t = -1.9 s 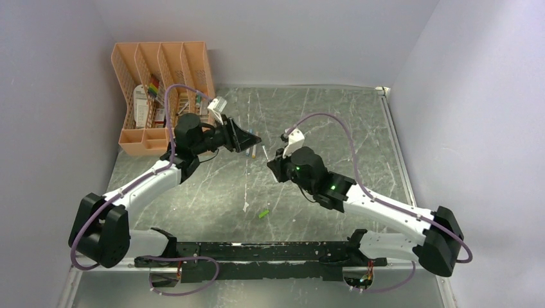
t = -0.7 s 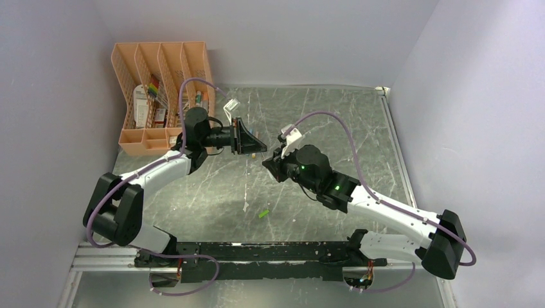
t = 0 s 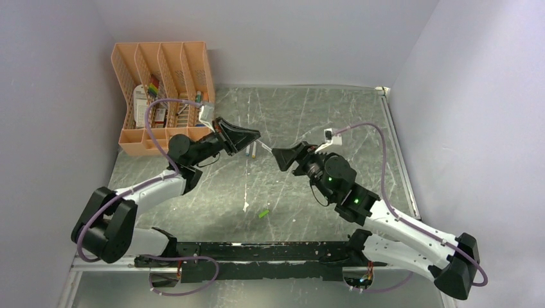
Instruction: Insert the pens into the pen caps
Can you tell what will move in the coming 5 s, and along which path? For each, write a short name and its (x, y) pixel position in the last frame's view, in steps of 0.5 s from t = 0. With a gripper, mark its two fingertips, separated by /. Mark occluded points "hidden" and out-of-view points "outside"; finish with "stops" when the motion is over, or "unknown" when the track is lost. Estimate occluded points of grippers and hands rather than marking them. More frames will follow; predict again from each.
white pen: (268, 147) (269, 142) (268, 139) (268, 137) (267, 135) (267, 131) (267, 131) (273, 133) (280, 136) (287, 138) (287, 140)
robot's left gripper: (259, 133)/(259, 133) (258, 127)/(258, 127) (259, 127)/(259, 128) (261, 131)/(261, 131) (258, 127)/(258, 127) (254, 121)/(254, 121) (258, 123)/(258, 124) (260, 122)/(262, 125) (257, 108)/(273, 122) (271, 129)/(278, 146) (279, 137)/(280, 153)
robot's right gripper: (274, 148)/(290, 149) (275, 148)/(280, 150) (273, 142)/(271, 143) (273, 132)/(269, 134) (274, 129)/(269, 133) (271, 134)/(269, 141) (263, 120)/(259, 125) (268, 115)/(267, 116) (282, 114)/(282, 115) (283, 125)/(284, 125) (281, 131)/(282, 130)

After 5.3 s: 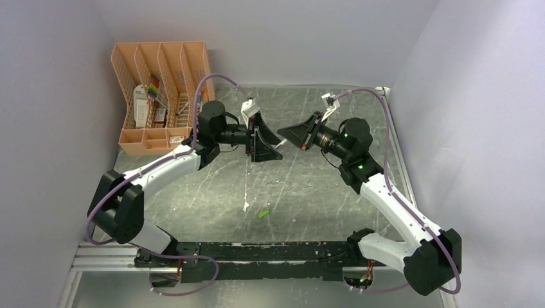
white pen: (285, 140) (284, 142) (280, 142) (266, 137) (247, 128) stops
robot's left gripper: (282, 143)/(282, 157) (287, 151)/(287, 156) (287, 153)/(287, 154) (263, 149)/(263, 149) (251, 137)/(251, 138) (248, 139)/(249, 140) stops
robot's right gripper: (279, 130)/(280, 130) (274, 135)/(275, 134) (274, 134)/(276, 133) (292, 141)/(300, 141) (280, 209)/(281, 209) (256, 224)/(269, 212) (258, 219)/(270, 206) (258, 217)/(269, 205) (260, 220)/(271, 207) (262, 219)/(274, 206) (261, 210)/(269, 202)

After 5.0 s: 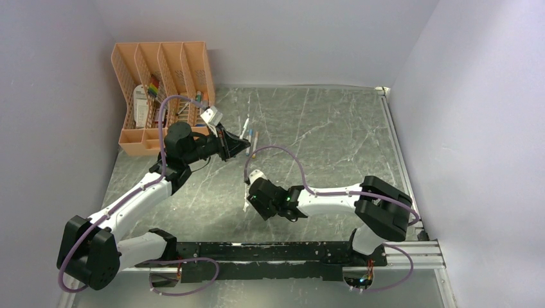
white pen: (245, 129) (245, 129) (245, 129) (251, 136) (256, 143) (259, 145) (260, 143) stops
robot's left gripper: (248, 142)/(249, 142) (248, 142)/(249, 142) (249, 142)/(249, 143) (249, 142)/(249, 142) (262, 155)/(263, 155) (270, 157)/(270, 157) (271, 155)/(271, 155) stops
robot's right gripper: (261, 210)/(269, 202) (262, 210)/(267, 205) (263, 210)/(265, 208) (269, 185)/(271, 184) (276, 125)/(278, 125) (266, 117)/(268, 116) (264, 121)/(265, 120) (261, 122)/(262, 121) (266, 119)/(267, 117) stops

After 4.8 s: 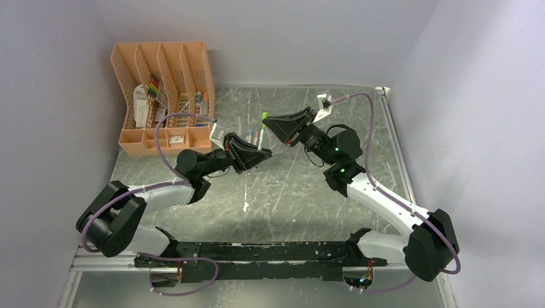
white pen: (261, 140) (261, 140) (262, 139) (265, 136) (266, 135) (268, 137) (269, 138) (271, 139) (274, 139) (277, 140) (270, 139)
green pen cap: (265, 119) (264, 120) (265, 121) (268, 121) (271, 122) (273, 124) (275, 125) (277, 125) (281, 126) (285, 127) (277, 126)
robot's left gripper: (271, 153)/(271, 153) (272, 153)/(272, 154) (272, 153)/(272, 153) (274, 147)/(275, 147) (275, 144)/(275, 144) (275, 147)/(275, 147) (274, 148)/(275, 149) (279, 146)/(279, 147) (281, 153)/(281, 153) stops
robot's right gripper: (264, 118)/(266, 117) (264, 119)/(265, 118) (263, 123)/(264, 122) (266, 124)/(267, 123) (266, 129)/(269, 125) (264, 130)/(270, 122) (265, 123)/(266, 122) (271, 125)/(272, 124) (273, 131)/(274, 130) stops

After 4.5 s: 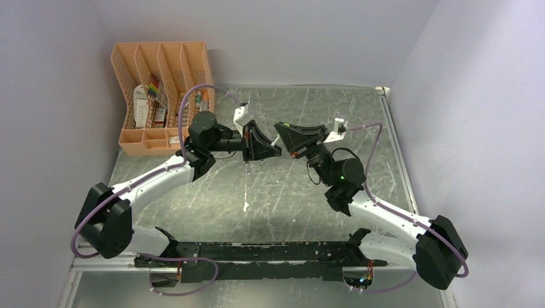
white pen: (277, 140) (270, 139) (262, 138) (256, 137) hidden hidden (242, 145) stops
green pen cap: (285, 127) (277, 126) (268, 125) (261, 124) hidden hidden (246, 132) stops
robot's left gripper: (282, 150)/(282, 150) (281, 152)/(281, 153) (273, 146)/(273, 147) (254, 147)/(255, 147) (239, 144)/(240, 144) (240, 145)/(243, 145) (241, 146)/(245, 146) (235, 131)/(250, 135) (225, 127)/(240, 134) (220, 130)/(238, 135) (216, 130)/(234, 134)
robot's right gripper: (273, 128)/(274, 127) (274, 128)/(275, 127) (289, 136)/(299, 131) (283, 156)/(293, 153) (281, 159)/(291, 157) (281, 160)/(292, 157) (281, 161)/(291, 158) (281, 163)/(290, 161) (285, 161)/(299, 159) (290, 161)/(305, 159) (289, 163)/(307, 159)

